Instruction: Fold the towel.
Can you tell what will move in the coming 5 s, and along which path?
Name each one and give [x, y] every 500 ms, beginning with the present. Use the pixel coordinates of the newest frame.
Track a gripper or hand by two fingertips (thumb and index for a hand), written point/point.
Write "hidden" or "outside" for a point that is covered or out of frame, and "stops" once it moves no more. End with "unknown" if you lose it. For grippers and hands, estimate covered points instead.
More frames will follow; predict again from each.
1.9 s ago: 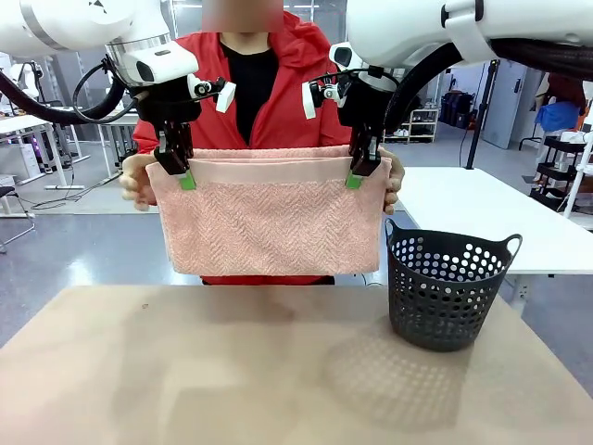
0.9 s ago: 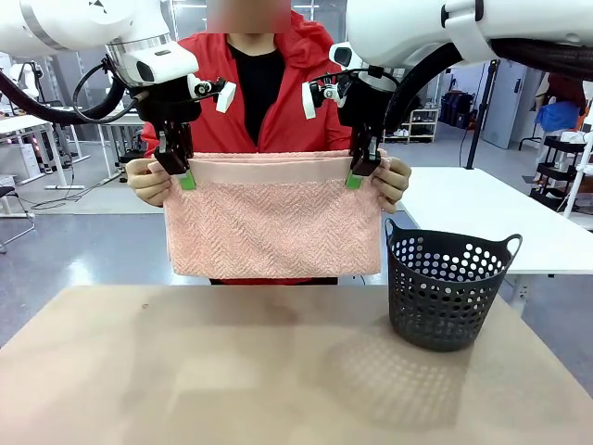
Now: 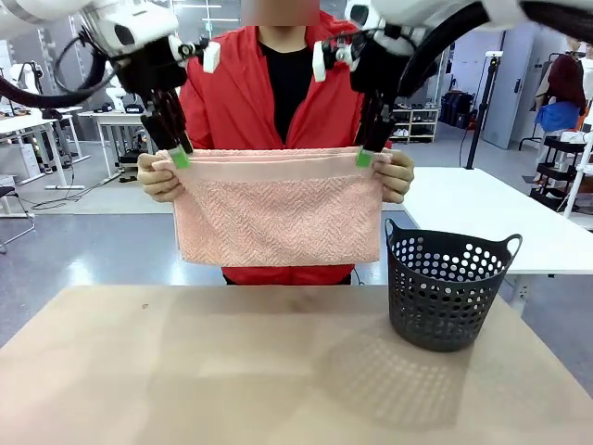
pink towel: [276, 207] [271, 207] [271, 210] [248, 318] [246, 340] [246, 336] [265, 335] [287, 336] [279, 362] [272, 375] [272, 375]
hand on the left: [165, 157]/[172, 174] [153, 159]/[163, 173] [153, 164]/[167, 183] [160, 290]/[147, 303] [186, 314]/[161, 320] [196, 291]/[174, 297] [222, 279]/[210, 286] [253, 270]/[253, 278] [211, 273]/[209, 280] [188, 282]/[182, 290] [188, 287]/[181, 297]
hand on the right: [383, 153]/[373, 166] [381, 148]/[369, 168] [371, 162]/[371, 180] [339, 286]/[354, 311] [322, 309]/[341, 320] [318, 308]/[338, 316] [313, 308]/[335, 320] [307, 309]/[333, 324] [302, 335]/[325, 353] [330, 312]/[340, 325] [374, 256]/[372, 270]
robot's left gripper: [185, 167]/[189, 155] [130, 99]/[119, 83] [37, 88]/[3, 77] [12, 106]/outside stops
robot's right gripper: [360, 144]/[360, 166] [424, 83]/[406, 105] [526, 70]/[487, 82] [545, 82]/[502, 92] stops

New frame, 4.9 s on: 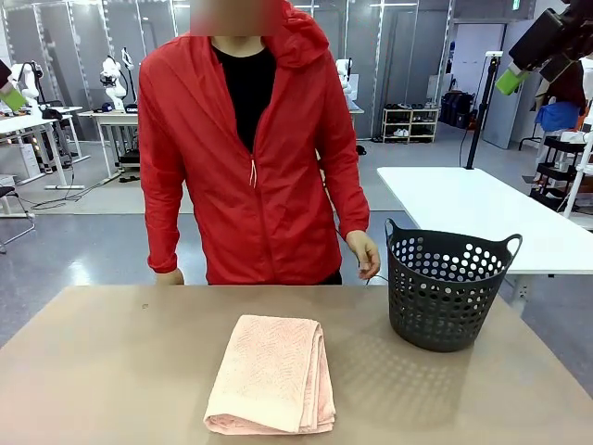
pink towel: [272, 375] [272, 375] [272, 375] [272, 375] [272, 375] [272, 375] [272, 375] [272, 375] [272, 375] [273, 374] [257, 371]
black perforated basket: [446, 288] [446, 288] [440, 281] [454, 193] [465, 170] [456, 173] [461, 174] stops
hand on the left: [182, 286]/[174, 297] [215, 287]/[207, 297] [242, 286]/[234, 297] [326, 278]/[317, 283] [383, 269]/[366, 277] [410, 246]/[396, 255] [396, 262]/[378, 269] [396, 263]/[377, 270] [390, 271]/[372, 279] [376, 279]/[363, 287] [377, 275]/[364, 282]
hand on the right: [364, 265]/[363, 277] [413, 222]/[408, 239] [393, 222]/[410, 234] [416, 158]/[421, 170] [433, 151]/[434, 165] [430, 153]/[431, 170] [428, 161]/[429, 178] outside outside [374, 222]/[384, 231] outside
robot's left gripper: [14, 106]/outside [14, 106]/outside [14, 107]/outside [61, 163]/[27, 162] [142, 264]/[113, 269] [194, 312]/[170, 327] [212, 337]/[189, 355] [231, 348]/[212, 369] [246, 361]/[230, 384] [246, 370]/[242, 377] [241, 367]/[237, 372]

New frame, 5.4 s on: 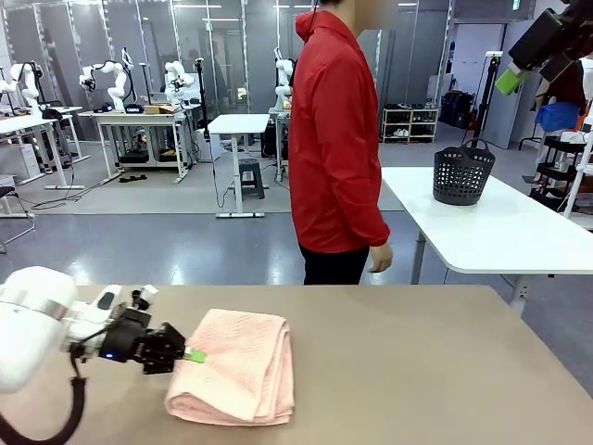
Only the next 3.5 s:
pink towel: [235, 367] [146, 374] [78, 369] [51, 367] [49, 372] stops
hand on the left: [387, 265]/[371, 272] [386, 255]/[368, 260] [372, 255]/[354, 260] [377, 253]/[359, 260] [378, 253]/[362, 260] [374, 255]/[358, 263] [374, 257]/[355, 263] [379, 257]/[358, 259]
robot's left gripper: [207, 362]/[205, 365] [112, 365]/[111, 368] [38, 354]/[36, 357] [16, 344]/outside [6, 332]/outside [5, 317]/outside outside outside

